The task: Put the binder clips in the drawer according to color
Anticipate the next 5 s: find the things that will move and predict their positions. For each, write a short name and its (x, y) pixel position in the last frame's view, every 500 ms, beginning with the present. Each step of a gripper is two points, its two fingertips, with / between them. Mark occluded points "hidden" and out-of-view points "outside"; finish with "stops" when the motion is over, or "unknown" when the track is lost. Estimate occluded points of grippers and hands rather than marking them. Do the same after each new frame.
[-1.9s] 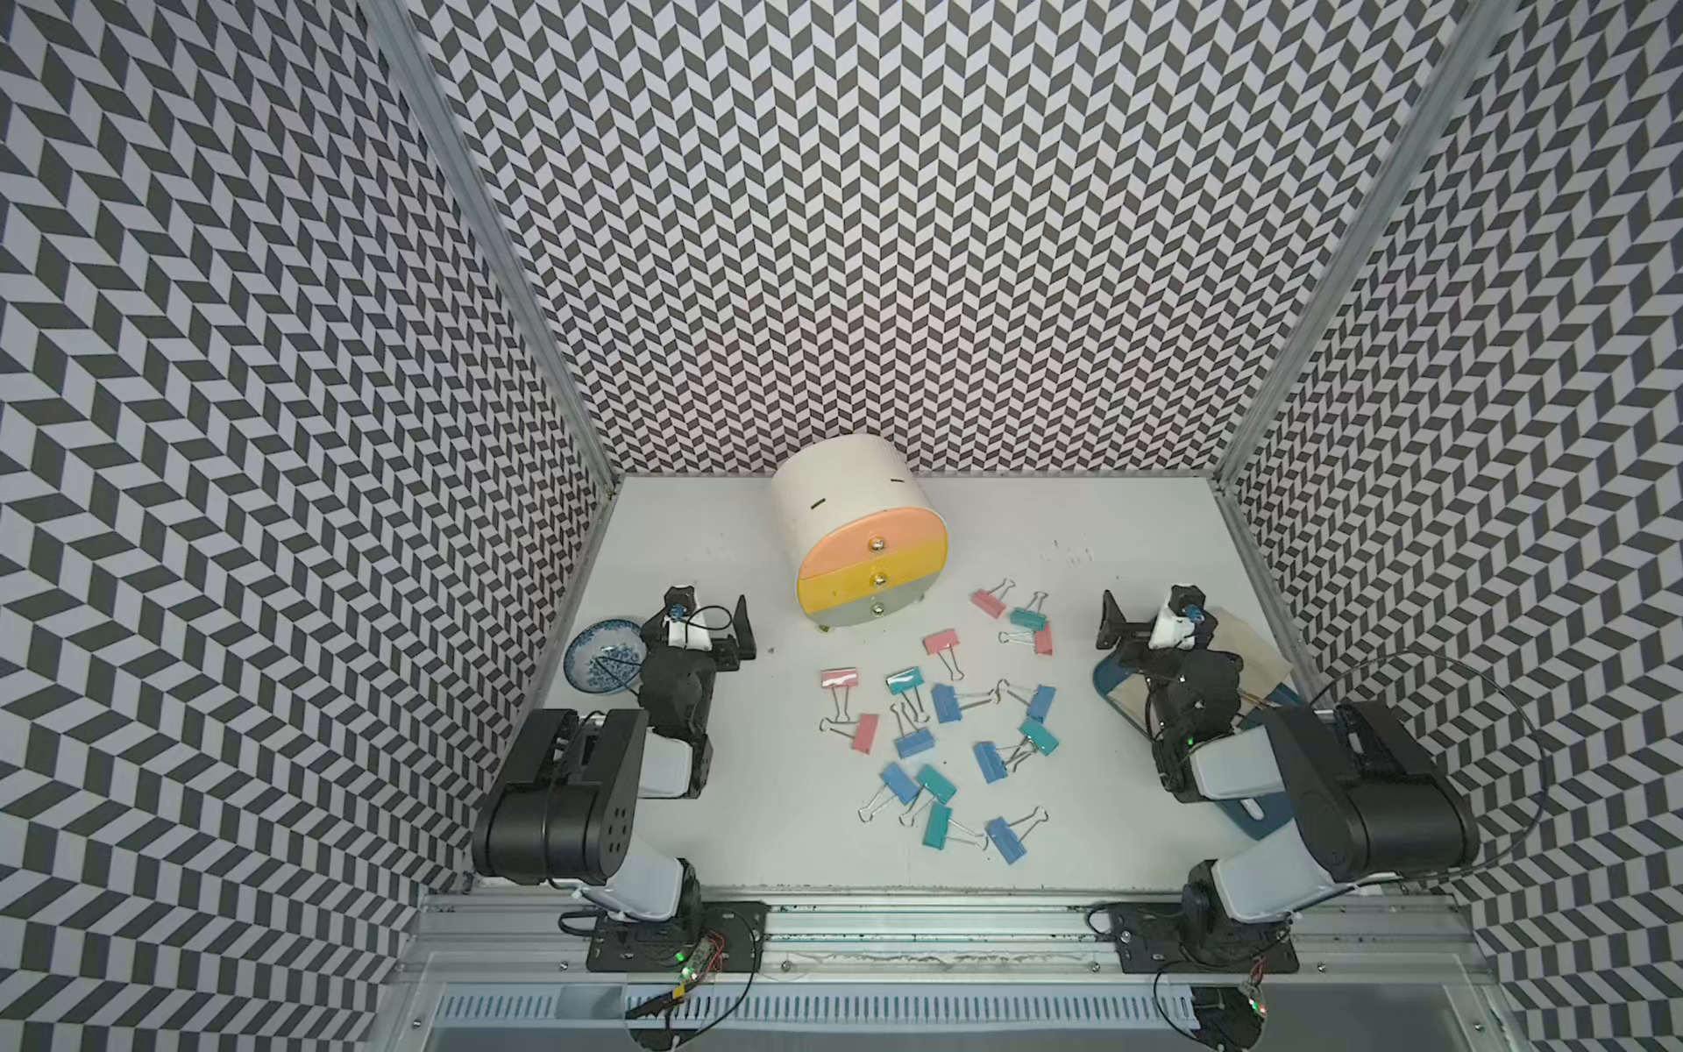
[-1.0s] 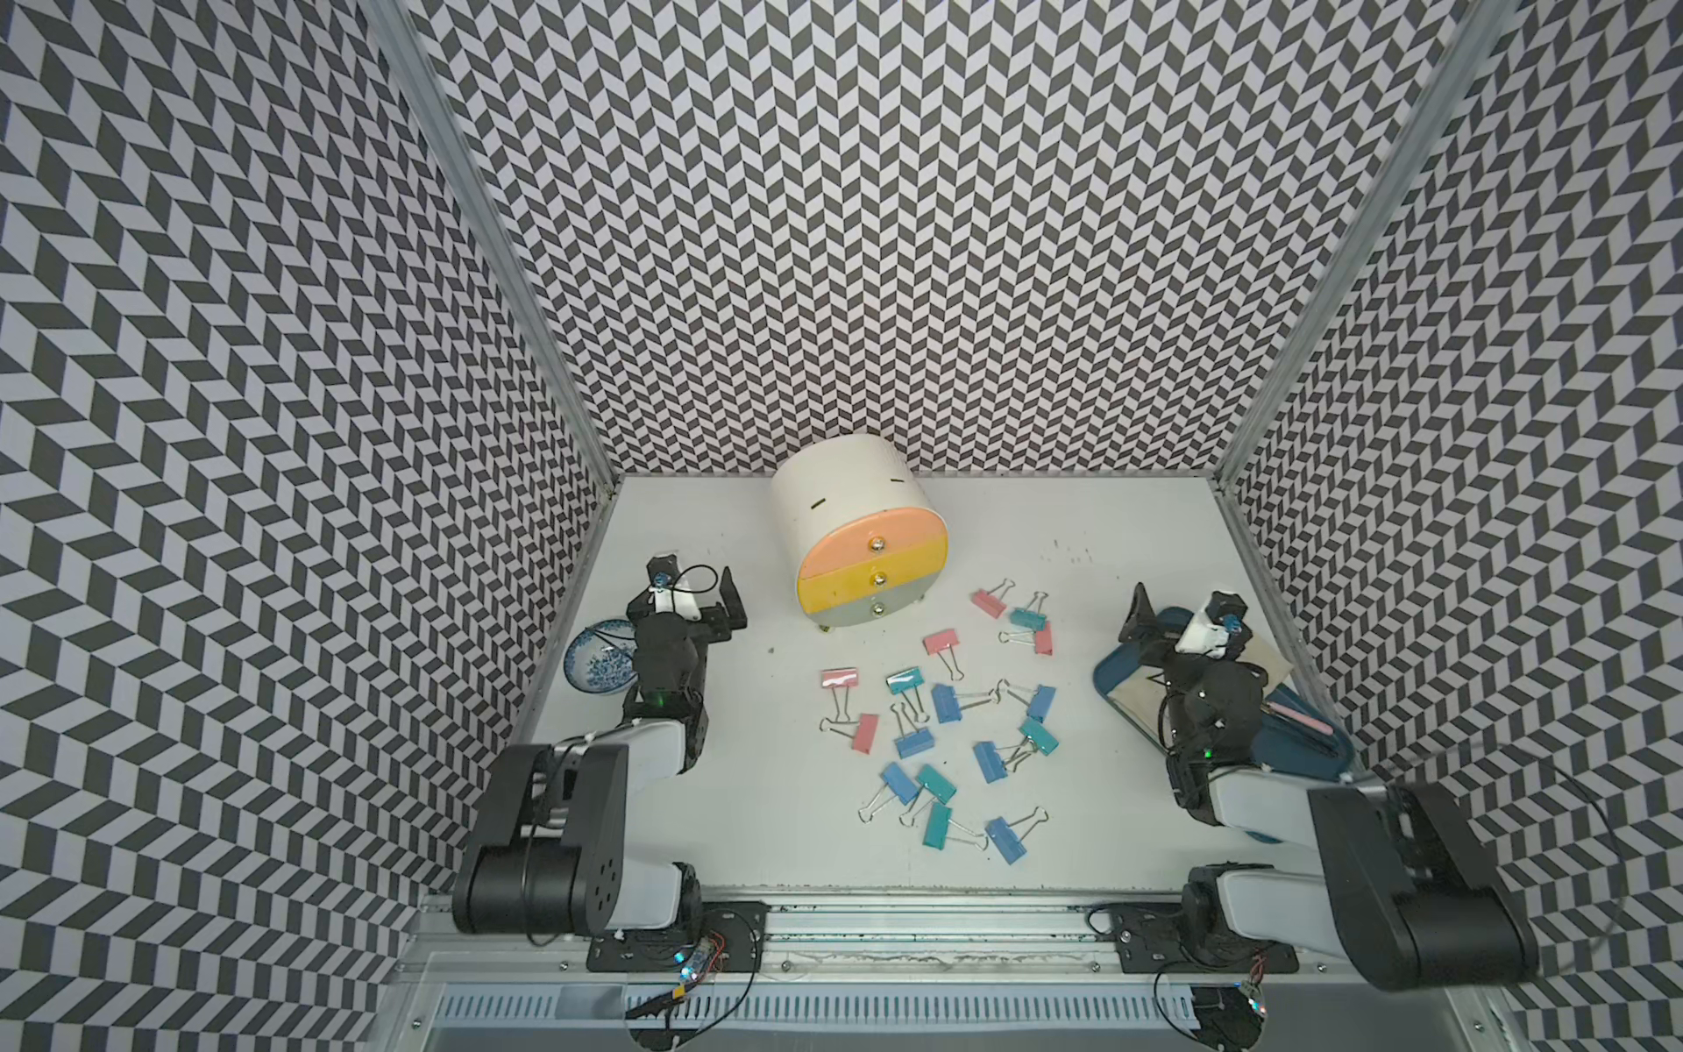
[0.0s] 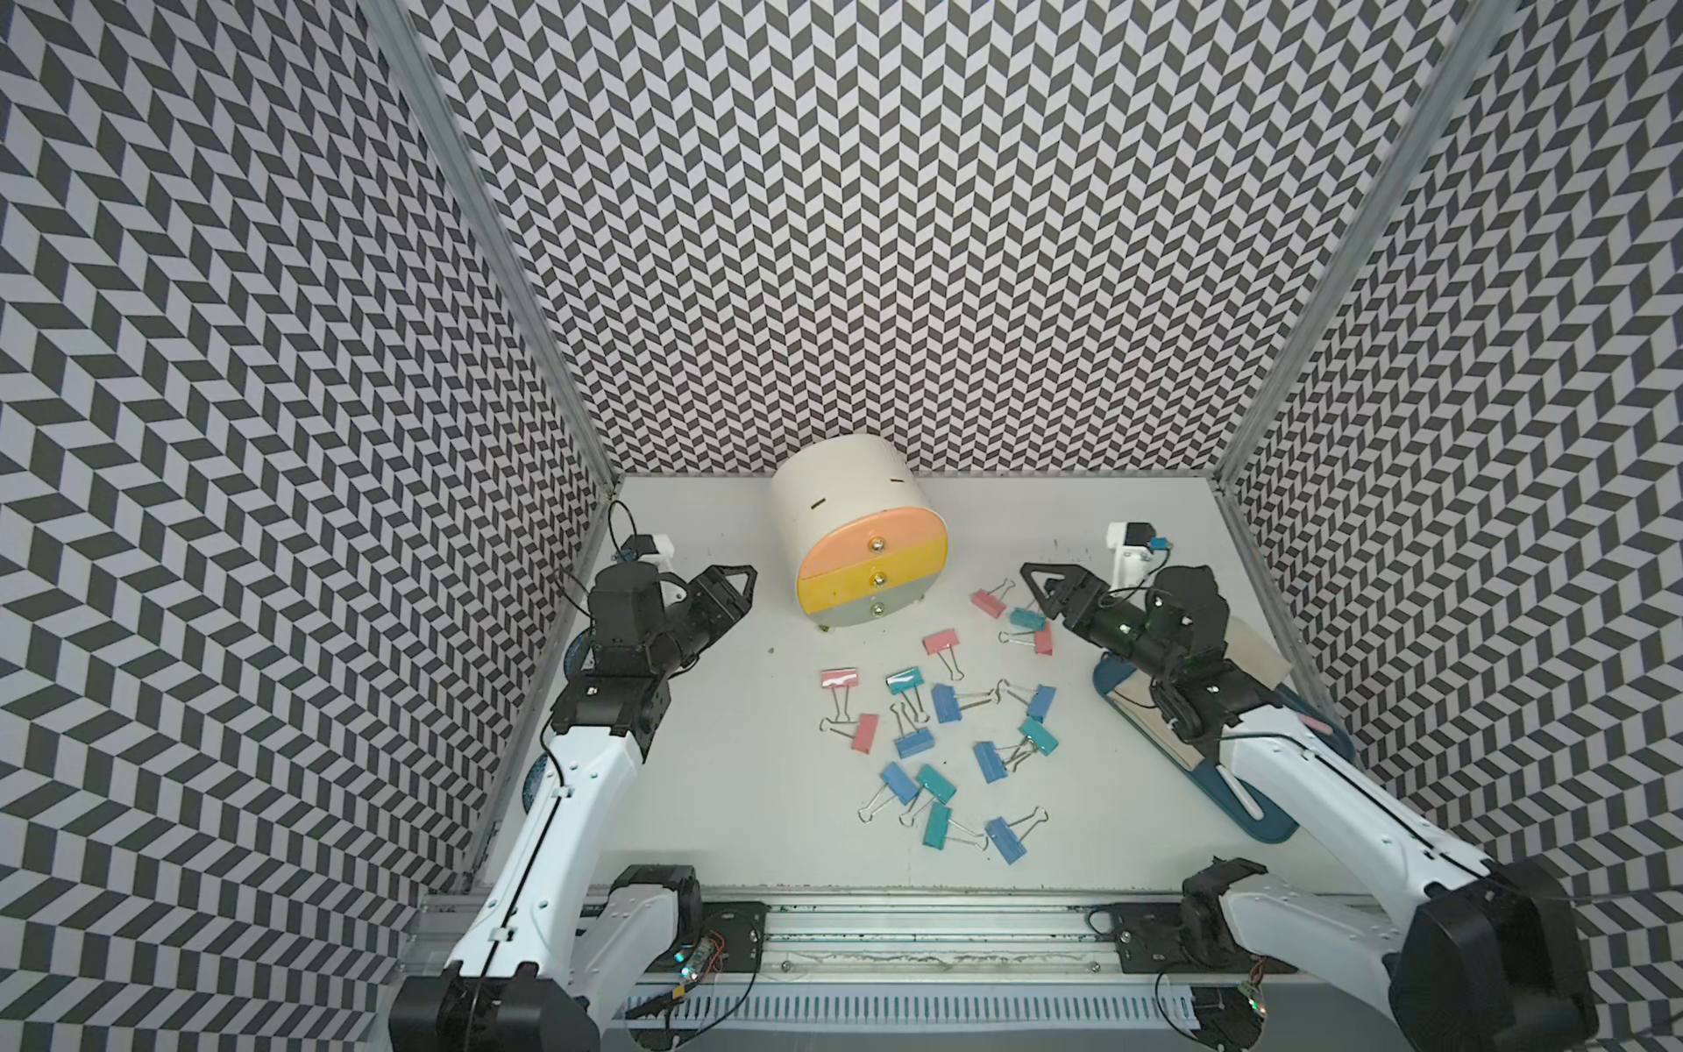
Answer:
robot's left gripper: (730, 593)/(753, 571) (769, 694)/(787, 672) (772, 702)/(790, 679) (772, 694)/(790, 671) (771, 691)/(790, 668) (770, 691)/(790, 669) (769, 687)/(789, 665) (765, 673)/(785, 651) stops
robot's right gripper: (1022, 569)/(1044, 584) (912, 642)/(930, 650) (873, 566)/(888, 572) (868, 557)/(884, 565) (874, 540)/(889, 549) (871, 541)/(883, 549) (871, 538)/(879, 544) (885, 560)/(892, 565) (897, 588)/(903, 593) (892, 595)/(905, 604) (906, 596)/(929, 605)

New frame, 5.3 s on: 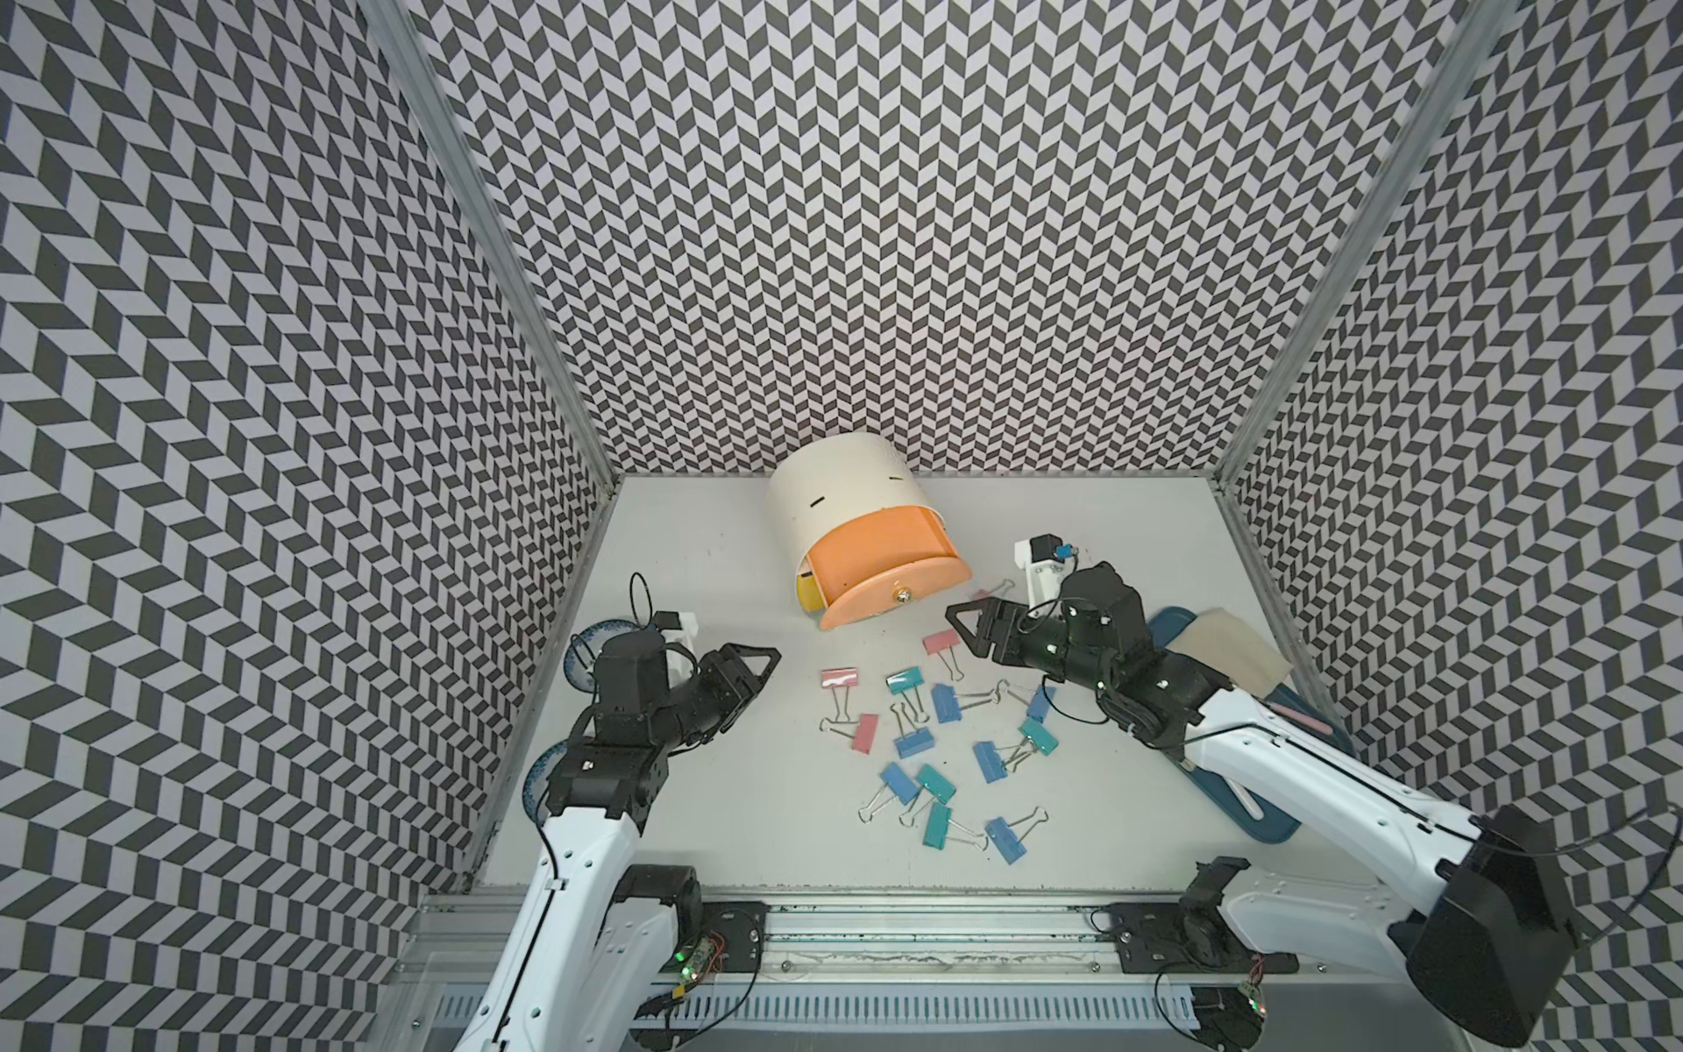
teal binder clip: (1036, 739) (1036, 739) (1036, 739) (1036, 739) (1036, 739) (1036, 739) (1034, 739) (1037, 729) (1041, 717) (1043, 638) (1008, 584)
robot's left gripper: (758, 678)/(777, 654) (783, 752)/(805, 730) (807, 760)/(830, 739) (803, 754)/(826, 732) (802, 756)/(826, 734) (800, 754)/(824, 732) (789, 748)/(814, 726) (787, 746)/(811, 724) (787, 730)/(811, 708) (785, 692)/(809, 669) (775, 643)/(801, 621)
robot's right gripper: (946, 613)/(977, 618) (1009, 690)/(1050, 699) (1027, 710)/(1069, 728) (1026, 706)/(1070, 735) (1025, 719)/(1070, 747) (1021, 721)/(1065, 750) (1023, 724)/(1058, 748) (1026, 728)/(1057, 749) (1038, 697)/(1071, 717) (1046, 615)/(1080, 632) (1018, 524)/(1052, 539)

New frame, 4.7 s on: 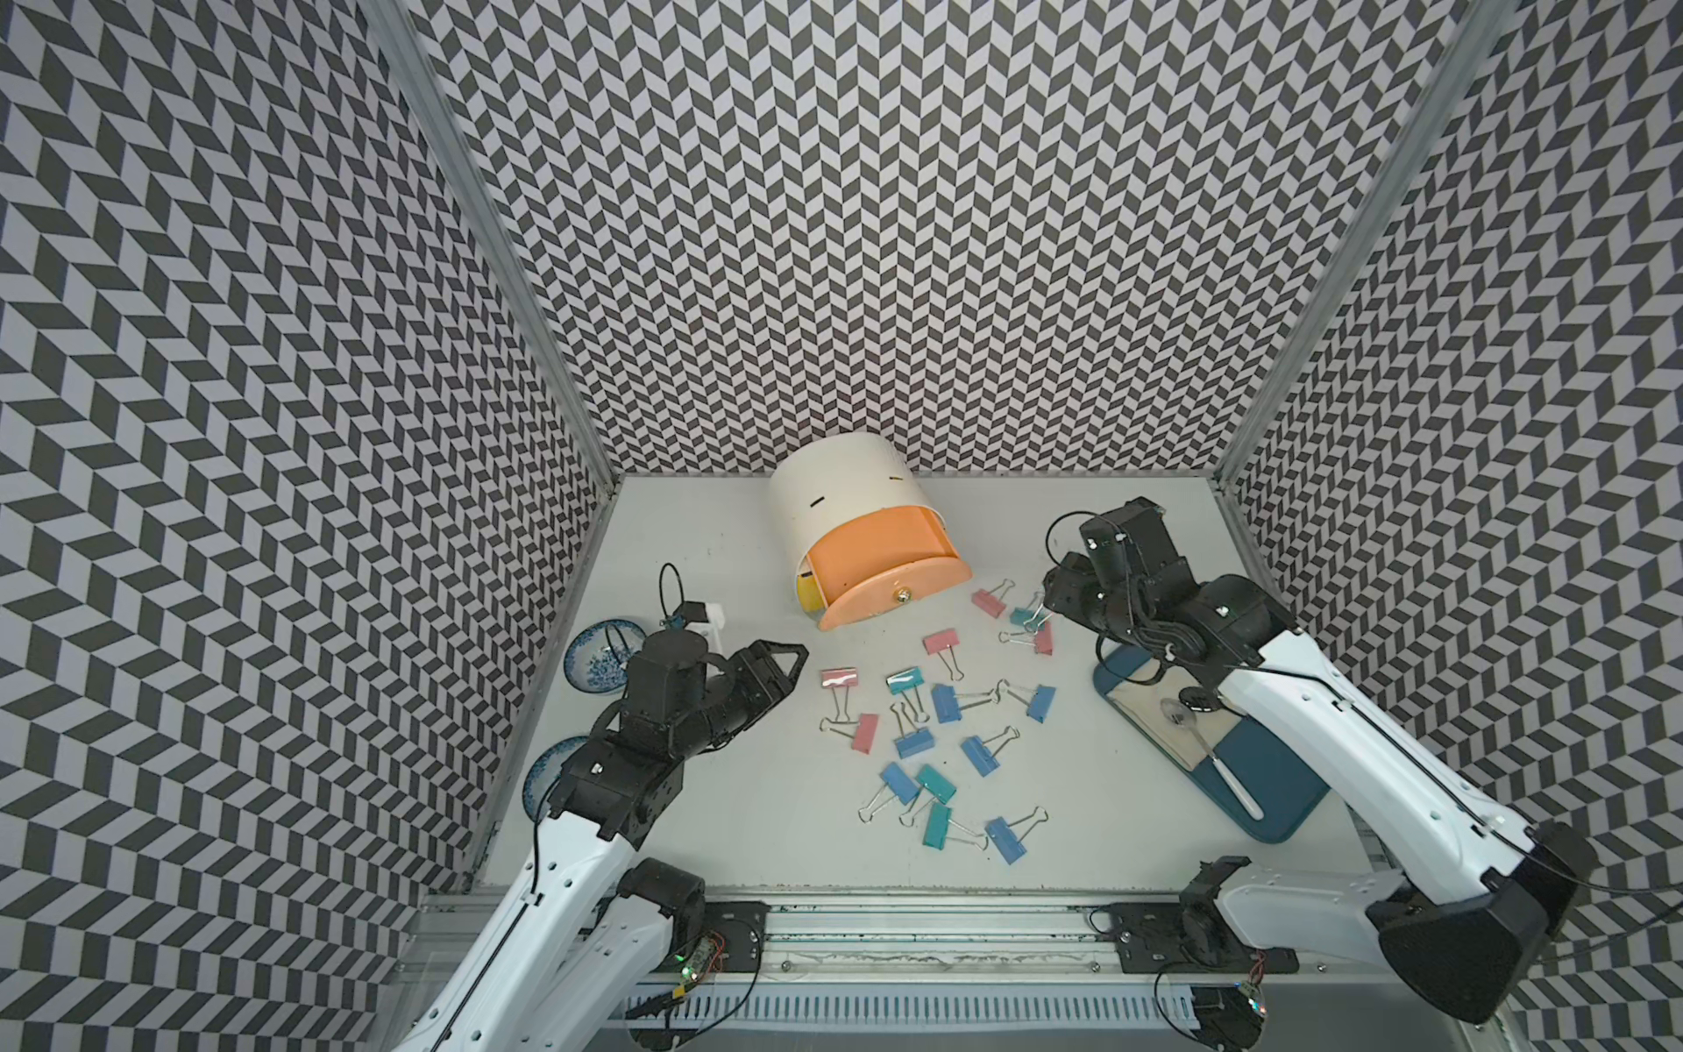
teal binder clip: (1044, 608) (990, 573) (935, 538) (891, 513) (890, 524) (896, 538) (914, 549) stops
robot's left gripper: (780, 673)/(805, 651) (777, 632)/(803, 610) (776, 627)/(803, 605) (770, 628)/(798, 605) (769, 628)/(796, 604) (765, 631)/(793, 607) (762, 644)/(789, 621) (785, 746)/(809, 724) (805, 786)/(831, 765) (816, 747)/(840, 727) (819, 748)/(843, 728)
robot's right gripper: (1048, 580)/(1083, 596) (989, 505)/(1021, 520) (911, 479)/(939, 492) (885, 485)/(913, 497) (883, 507)/(911, 516) (882, 504)/(917, 512) (904, 499)/(941, 502) (963, 664)/(992, 661) (953, 809)/(979, 798) (937, 866)/(968, 837) (922, 855)/(958, 818)

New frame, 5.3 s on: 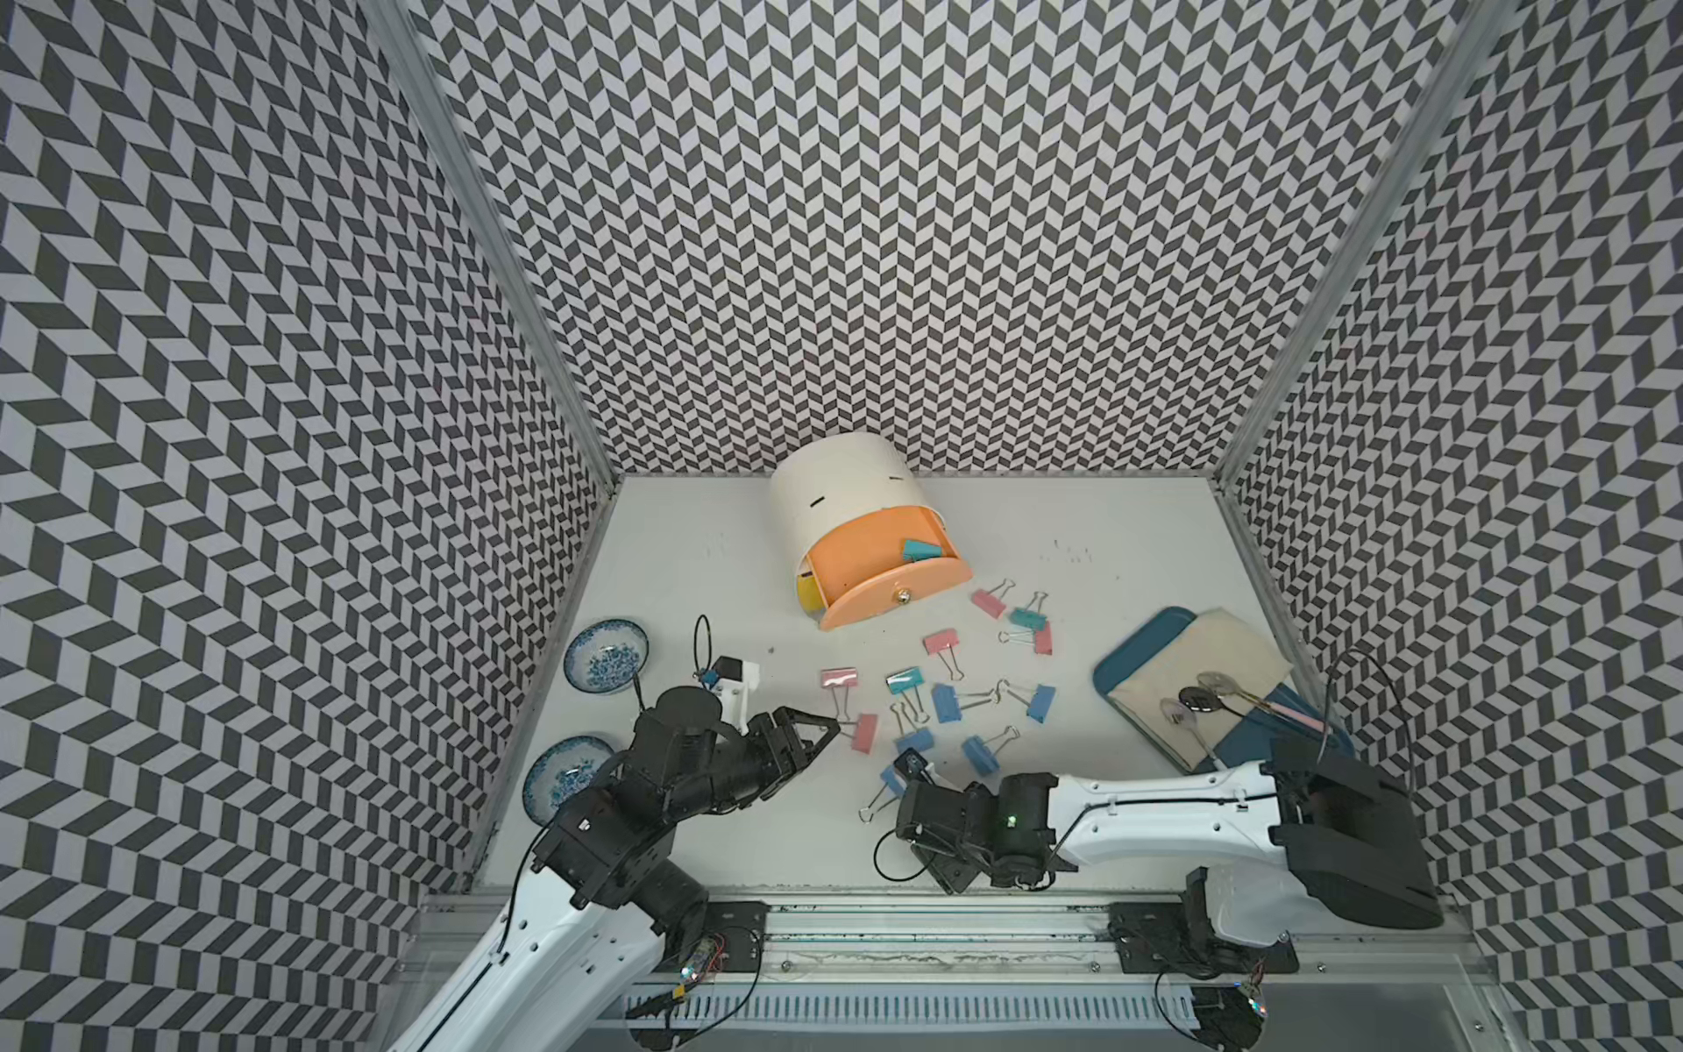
teal binder clip: hidden hidden hidden hidden hidden hidden hidden (902, 537) (869, 517) (854, 512) (853, 525)
robot's left gripper: (815, 746)/(838, 727) (811, 748)/(835, 727) (809, 749)/(833, 728) (808, 749)/(832, 727) (812, 744)/(837, 722) (821, 709)/(845, 688) (845, 640)/(869, 621) (835, 563)/(855, 543) (811, 542)/(825, 520) (804, 552)/(817, 530) (804, 558)/(818, 536)
robot's right gripper: (928, 854)/(964, 816) (938, 834)/(974, 798) (930, 814)/(965, 783) (926, 813)/(955, 788) (922, 803)/(950, 778) (919, 717)/(951, 699) (928, 599)/(961, 589) (884, 525)/(916, 518) (852, 514)/(884, 507) (838, 500)/(869, 493) (842, 526)/(872, 518)

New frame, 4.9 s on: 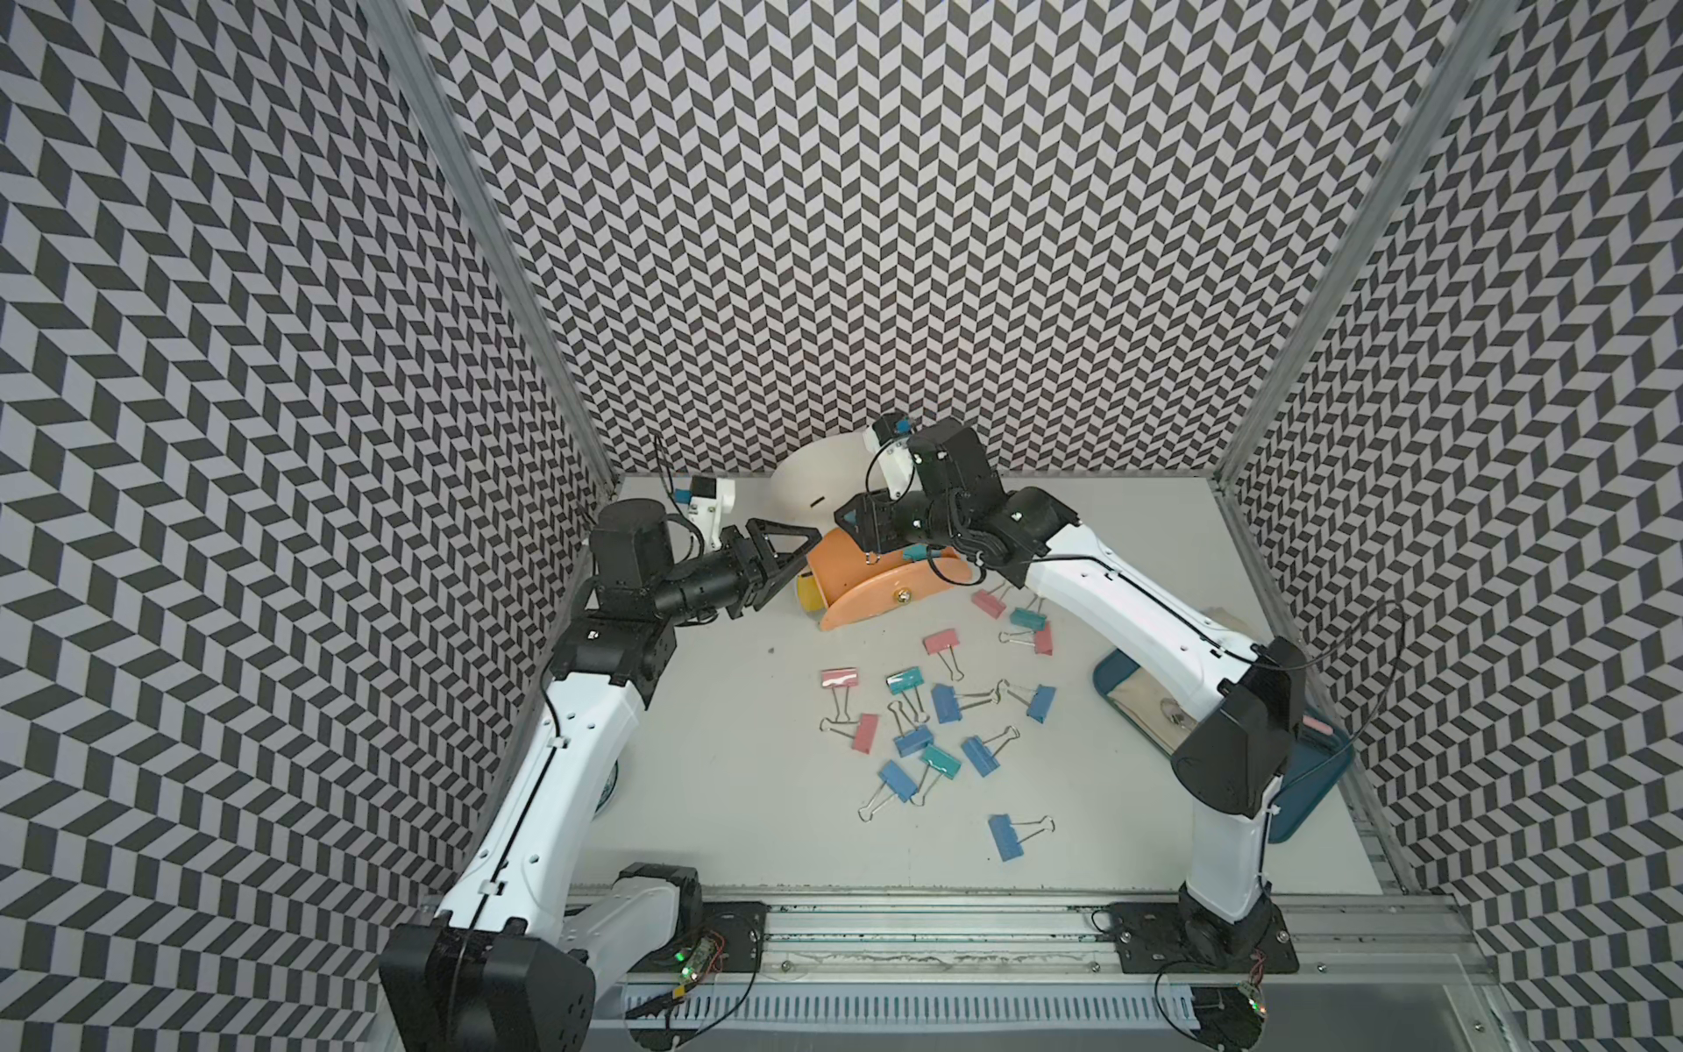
teal binder clip: (852, 521) (856, 541) (860, 560) stops
robot's left gripper: (804, 557)/(818, 534) (804, 560)/(818, 538) (797, 573)/(814, 551) (781, 644)/(802, 624) (802, 750)/(828, 735) (804, 764)/(829, 748) (807, 744)/(832, 729) stops
robot's right gripper: (839, 515)/(870, 507) (841, 529)/(876, 518) (843, 518)/(883, 505) (916, 563)/(953, 551) (940, 725)/(973, 717) (930, 775)/(968, 778) (927, 757)/(970, 772) stops

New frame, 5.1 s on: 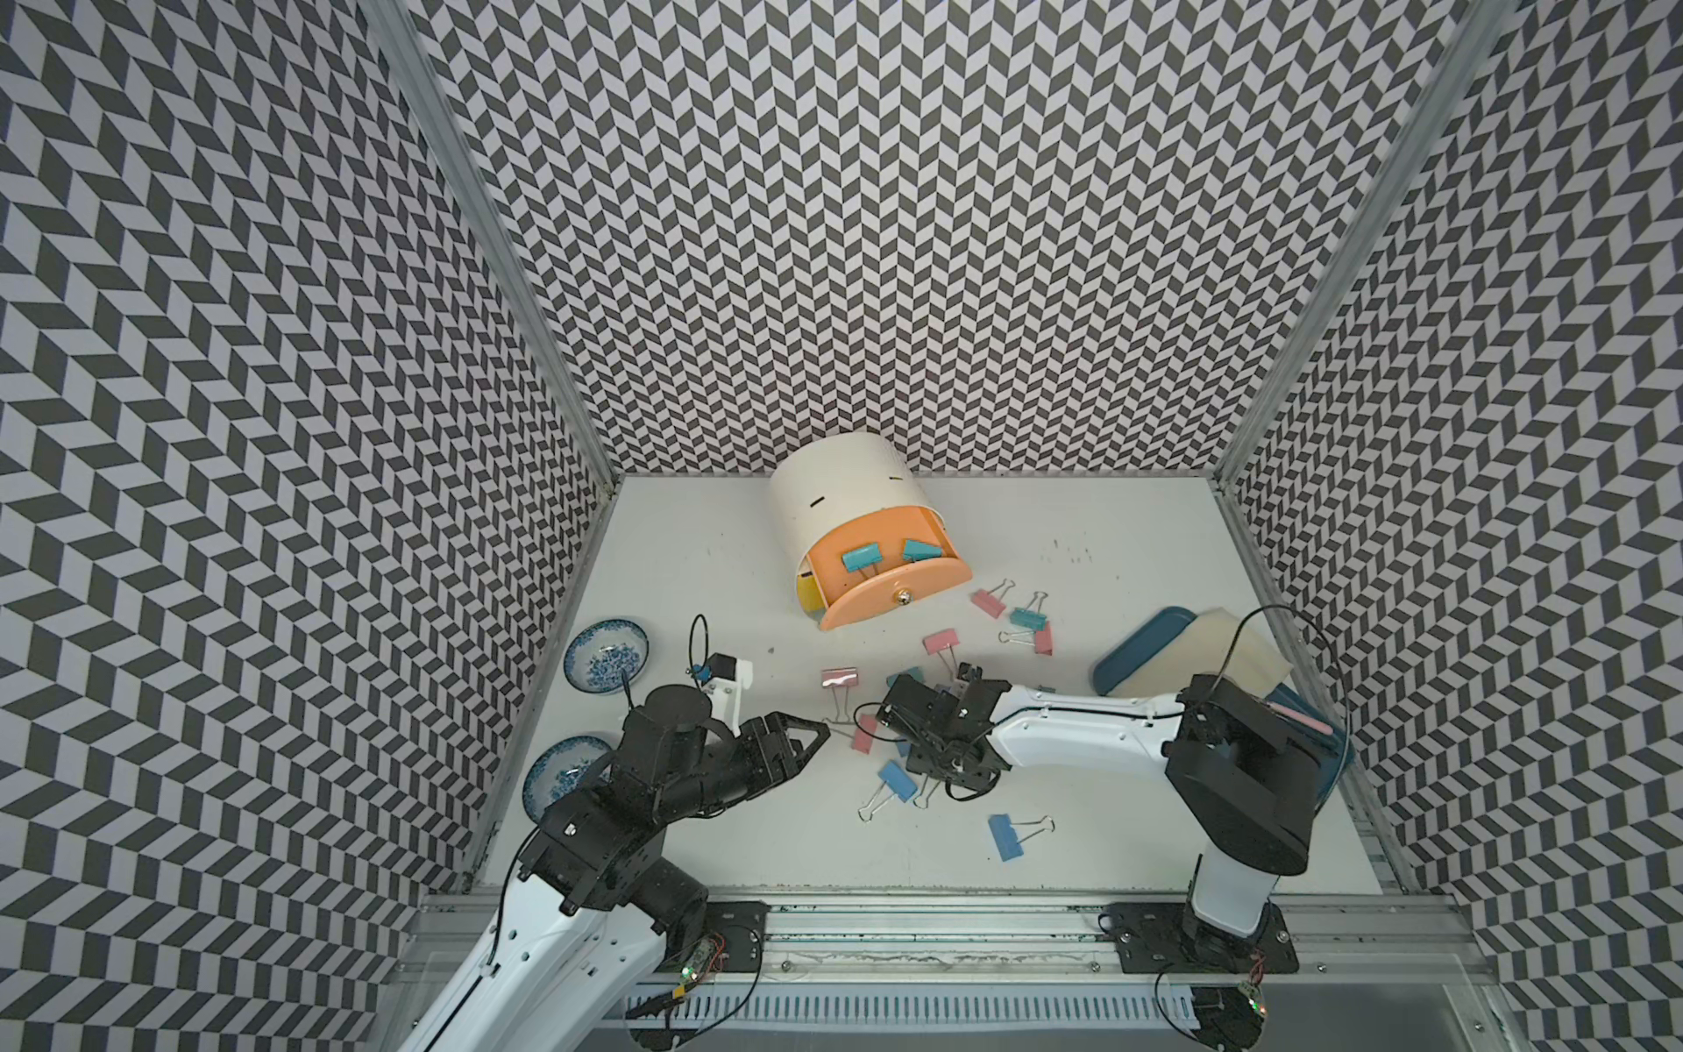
teal binder clip: (936, 773) (949, 789) (963, 757) (982, 648) (969, 544) (927, 509) (909, 513) (913, 524) (926, 544) stops
robot's left gripper: (803, 747)/(828, 732) (802, 737)/(827, 722) (810, 701)/(836, 685) (825, 642)/(852, 626) (837, 585)/(863, 567) (819, 554)/(841, 535) (813, 552)/(834, 532) (813, 551)/(834, 531) (803, 557)/(825, 538) (790, 616)/(814, 598) (781, 672)/(804, 654)
robot's right gripper: (924, 755)/(962, 767) (938, 767)/(975, 776) (953, 727)/(990, 739) (986, 607)/(1022, 623) (972, 504)/(1005, 521) (918, 481)/(948, 497) (903, 491)/(934, 504) (897, 476)/(934, 489) (911, 479)/(949, 490) (994, 521)/(1032, 532) (1038, 565)/(1077, 579)

